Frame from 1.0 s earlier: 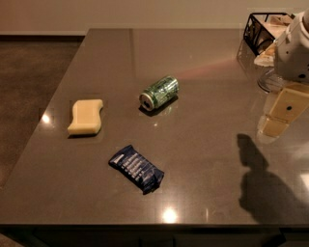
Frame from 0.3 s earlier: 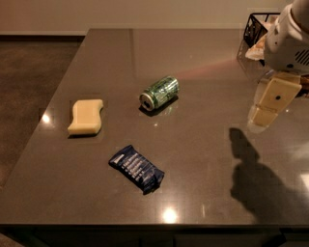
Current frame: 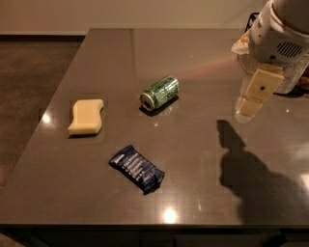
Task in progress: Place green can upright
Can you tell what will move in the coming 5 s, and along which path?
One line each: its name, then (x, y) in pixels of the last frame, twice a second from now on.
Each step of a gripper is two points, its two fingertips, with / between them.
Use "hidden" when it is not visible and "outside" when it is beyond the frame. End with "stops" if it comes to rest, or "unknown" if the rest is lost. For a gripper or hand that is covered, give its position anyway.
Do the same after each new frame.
green soda can: (159, 93) (159, 93) (159, 93) (159, 93) (159, 93) (159, 93) (159, 93) (163, 95) (165, 89) (165, 80) (166, 71)
robot gripper: (242, 118)/(233, 51) (223, 112)/(204, 49) (205, 108)/(176, 52) (195, 112)/(162, 60) (185, 115)/(148, 69) (177, 118)/(139, 78) (173, 119)/(142, 88) (166, 115)/(146, 91) (160, 106)/(148, 87) (156, 94)/(146, 79) (153, 83)/(145, 70)

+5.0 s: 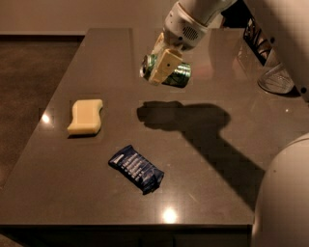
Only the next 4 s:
green soda can: (166, 71) (166, 73) (167, 78) (165, 79) (165, 80) (167, 82) (169, 83) (170, 89) (170, 94)
robot gripper: (153, 83)/(145, 70) (151, 81)/(144, 69) (149, 80)/(146, 68) (148, 77)/(148, 66) (149, 74)/(152, 63) (152, 76)/(157, 65) (155, 78)/(163, 67) (153, 87)/(174, 70) (152, 96)/(185, 72)

